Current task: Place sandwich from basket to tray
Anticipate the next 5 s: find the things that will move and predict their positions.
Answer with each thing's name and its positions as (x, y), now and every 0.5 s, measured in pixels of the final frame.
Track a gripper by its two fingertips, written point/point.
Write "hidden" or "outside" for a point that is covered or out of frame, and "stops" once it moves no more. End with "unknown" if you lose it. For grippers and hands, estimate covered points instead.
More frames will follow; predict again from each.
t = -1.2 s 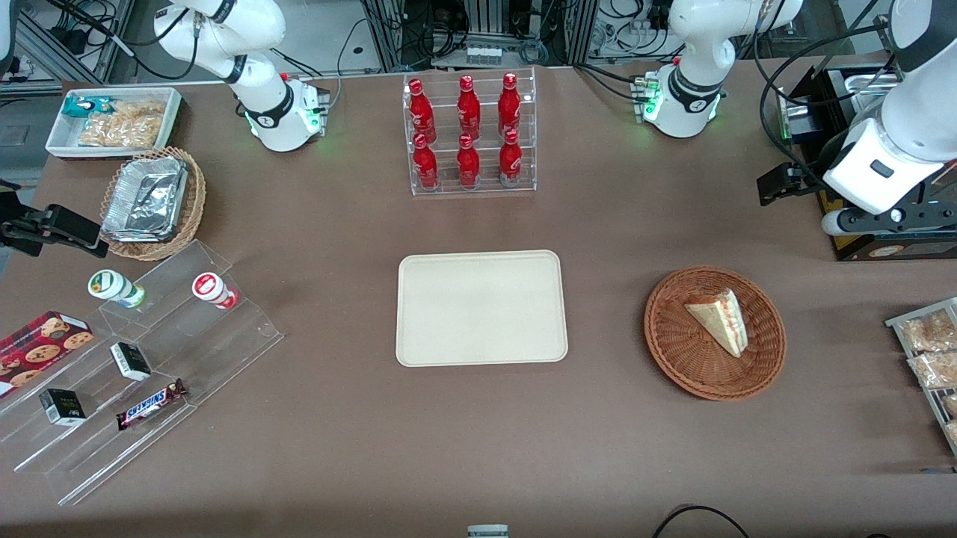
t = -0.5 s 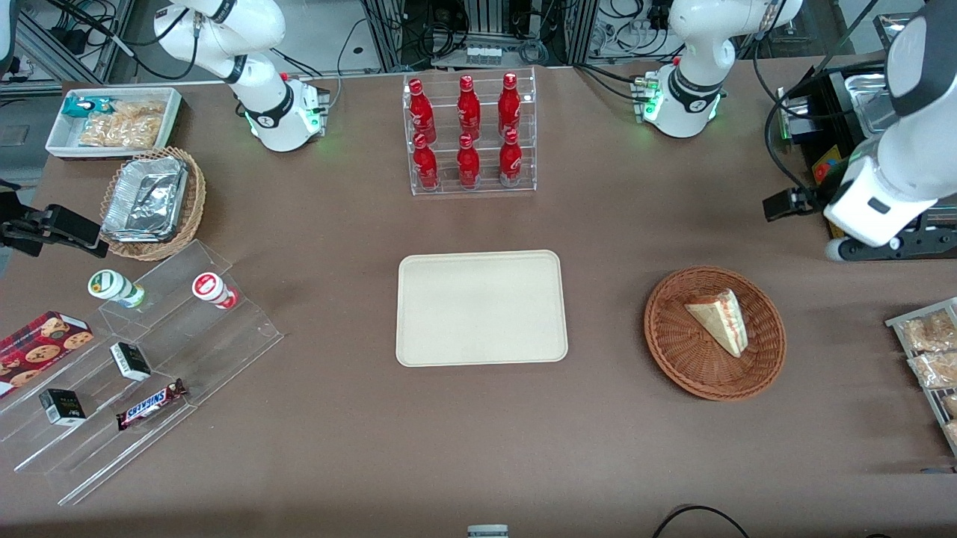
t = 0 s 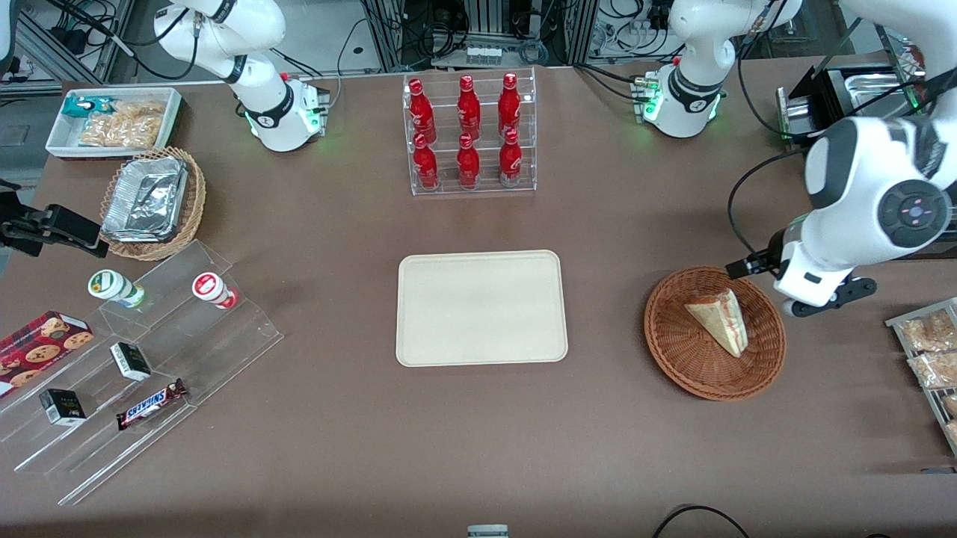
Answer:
wrapped triangular sandwich: (721, 320) (721, 320) (721, 320) (721, 321) (713, 327) (660, 328) (557, 309) (510, 305) (502, 308) stops
gripper: (735, 269)/(781, 253) (720, 300)/(753, 275) (708, 320)/(734, 291) (706, 319)/(724, 296) (714, 317)/(719, 311) (649, 305)/(655, 302) (545, 275)/(552, 273) (504, 275)/(510, 274) (496, 287)/(503, 285) (488, 290)/(509, 286) (496, 308)/(538, 296)

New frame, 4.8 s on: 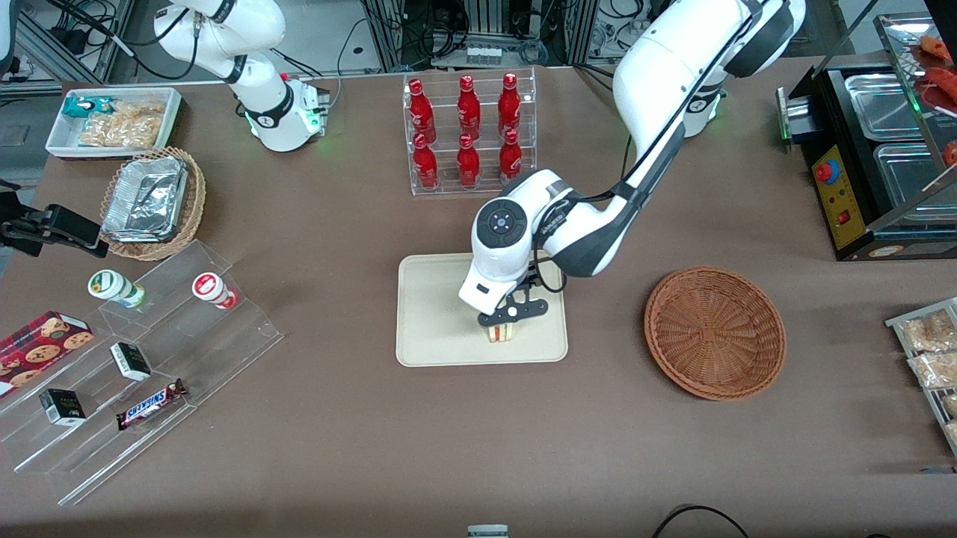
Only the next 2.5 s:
gripper: (484, 300)/(523, 291) (553, 312)/(597, 293) (676, 284)/(729, 265) (764, 228)/(824, 215) (780, 220)/(840, 210) (775, 219)/(836, 210)

